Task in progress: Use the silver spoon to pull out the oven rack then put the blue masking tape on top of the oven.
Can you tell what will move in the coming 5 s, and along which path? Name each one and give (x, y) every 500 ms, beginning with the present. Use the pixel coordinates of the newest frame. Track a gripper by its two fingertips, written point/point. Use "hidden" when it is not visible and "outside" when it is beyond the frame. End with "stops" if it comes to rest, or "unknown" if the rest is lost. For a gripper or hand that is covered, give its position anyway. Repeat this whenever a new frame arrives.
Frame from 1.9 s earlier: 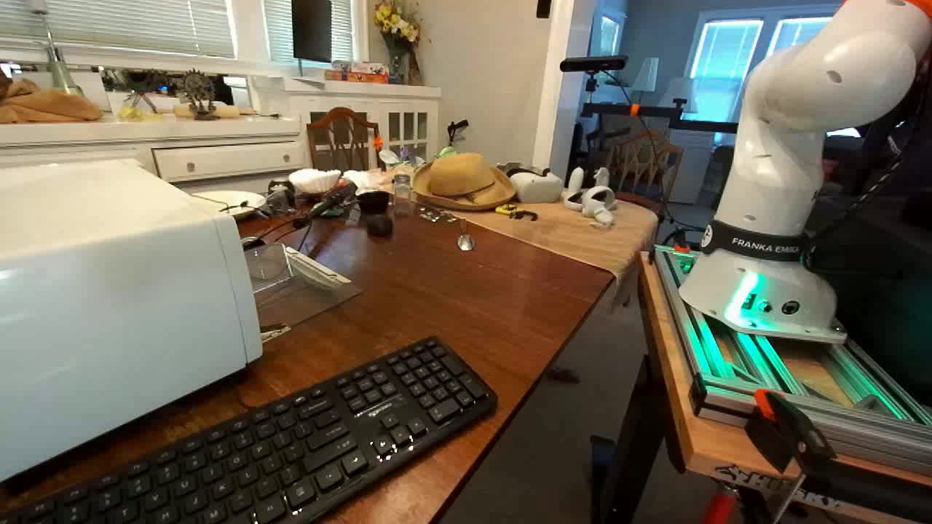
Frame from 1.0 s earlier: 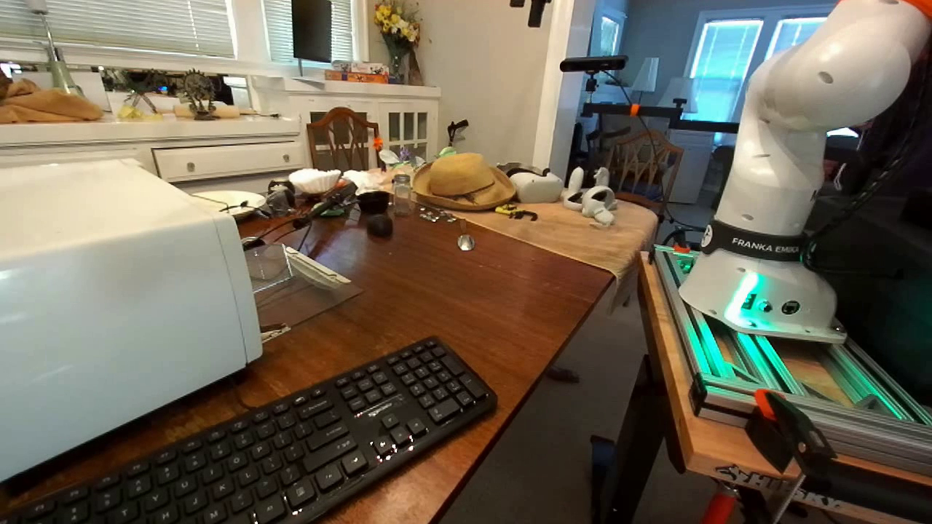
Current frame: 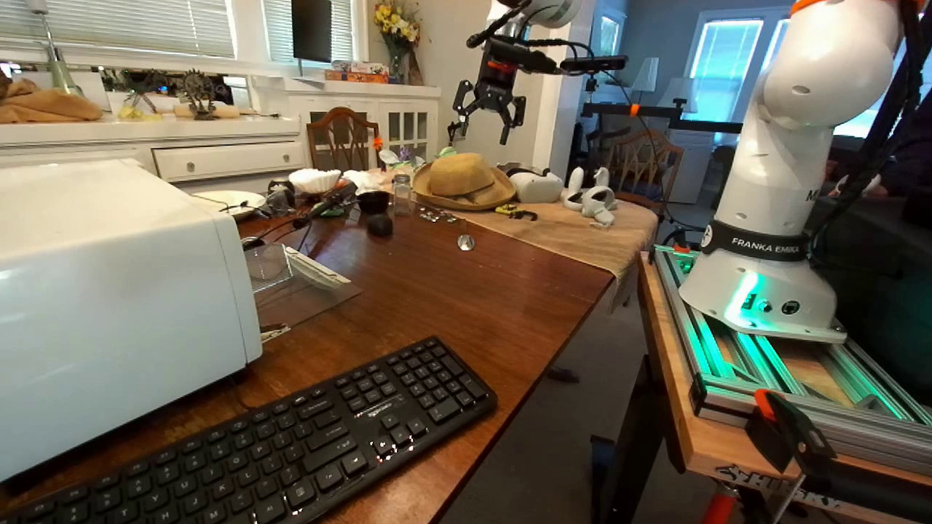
silver spoon: (465, 236) (465, 236) (465, 236) (465, 236) (465, 236) (465, 236) (465, 236) (462, 236) (462, 232) (482, 219) (515, 199)
gripper: (501, 144)/(465, 136) (497, 161)/(460, 153) (514, 188)/(478, 184) (519, 213)/(484, 212) (504, 224)/(470, 223) (488, 229)/(456, 228) (480, 236)/(449, 237) (470, 237)/(452, 237) (461, 237)/(458, 236) (482, 222)/(478, 222) (516, 202)/(513, 203)

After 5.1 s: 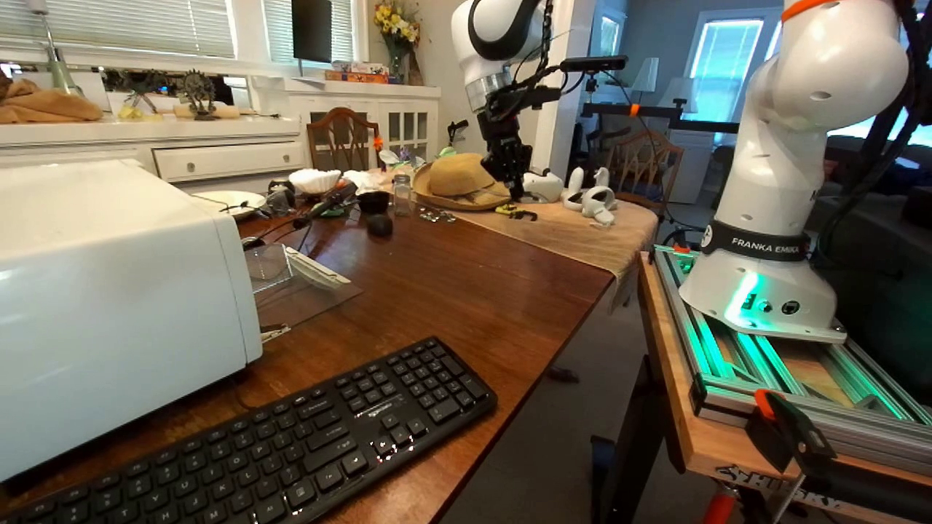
silver spoon: (520, 196) (532, 181) (520, 171) (474, 173) (414, 182) (401, 182) (375, 191) (350, 198) (329, 211) (317, 206) (295, 204)
gripper: (520, 198)/(517, 199) (537, 177)/(536, 179) (533, 176)/(531, 177) (467, 153)/(467, 155) (408, 184)/(409, 186) (402, 184)/(404, 186) (377, 192)/(379, 193) (351, 200)/(354, 199) (334, 213)/(338, 212) (318, 205)/(322, 205) (292, 193)/(296, 193)

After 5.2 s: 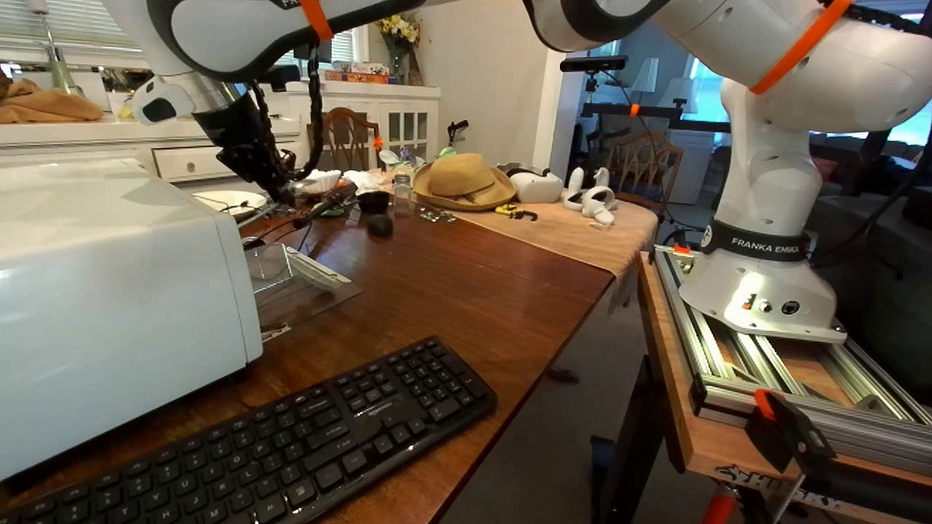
silver spoon: (285, 202) (256, 197) (245, 203) (238, 211) (229, 211) (229, 211) (233, 210) (241, 242) (261, 245) (302, 250) (346, 257)
gripper: (282, 198)/(286, 198) (256, 194)/(261, 195) (242, 197)/(247, 198) (238, 205)/(243, 207) (226, 205)/(231, 206) (226, 204)/(231, 205) (232, 201)/(237, 203) (224, 229)/(229, 231) (260, 228)/(264, 230) (322, 225)/(325, 227) (360, 228)/(362, 230)

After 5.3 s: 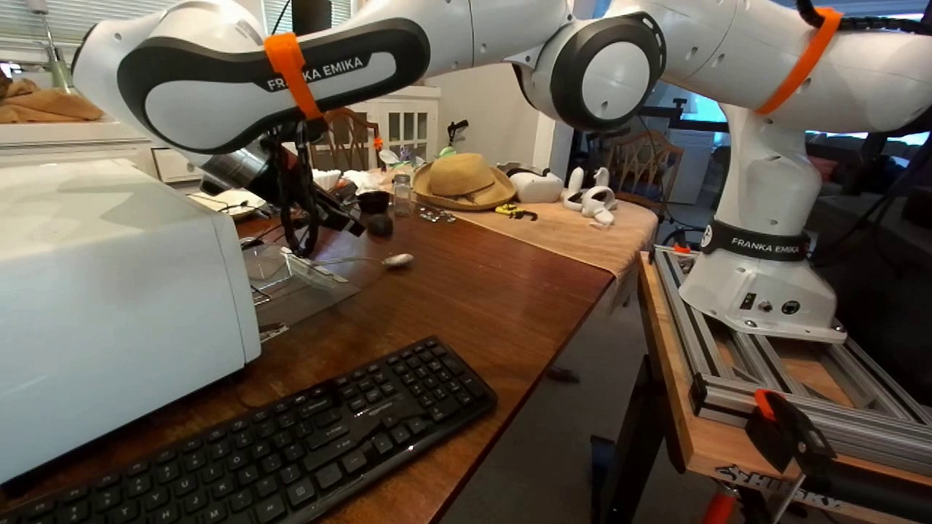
gripper: (360, 227)/(361, 229) (330, 231)/(336, 238) (327, 223)/(339, 238) (329, 219)/(337, 233) (329, 207)/(329, 208) (321, 228)/(321, 229) (307, 219)/(304, 222) (321, 208)/(299, 234) (291, 205)/(247, 240) (282, 204)/(233, 235) (274, 200)/(216, 223)

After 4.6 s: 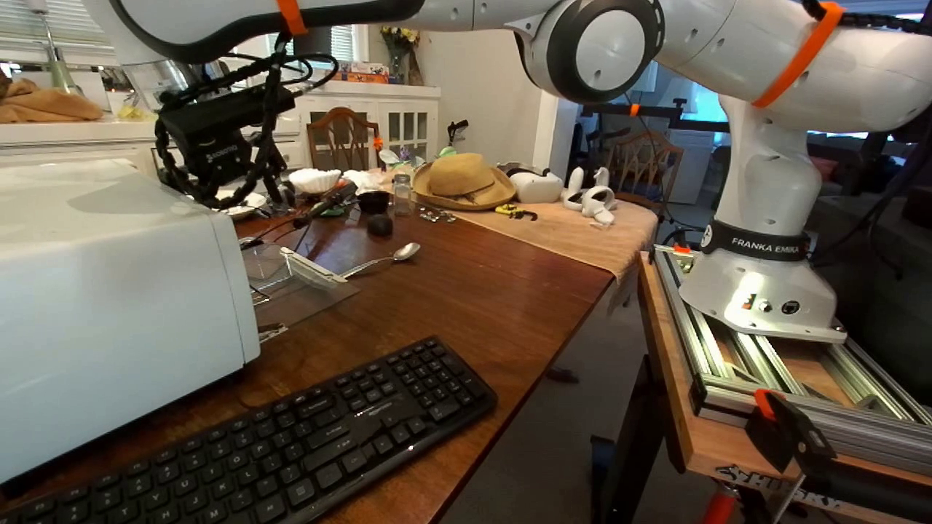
gripper: (277, 201)/(226, 230) (274, 203)/(215, 224) (261, 226)/(211, 248) (253, 231)/(203, 254) (257, 224)/(204, 243) (242, 218)/(184, 232) (233, 220)/(171, 228) (233, 223)/(171, 232) stops

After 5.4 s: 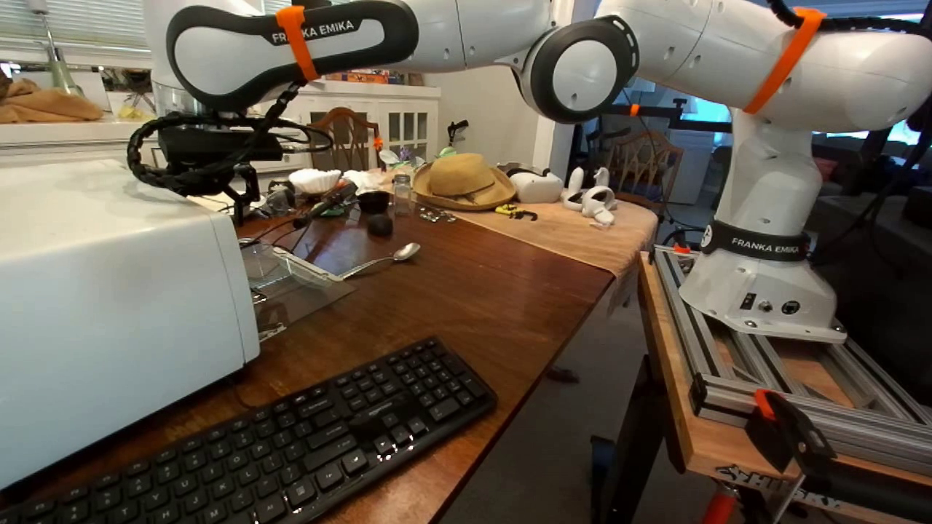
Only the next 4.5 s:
gripper: (238, 224)/(176, 232) (266, 217)/(216, 233) (246, 208)/(195, 219) (228, 232)/(176, 240) (236, 253)/(188, 255) (217, 253)/(170, 249) (203, 258)/(155, 251) (205, 284)/(161, 278) (190, 283)/(165, 279) (197, 282)/(165, 276)

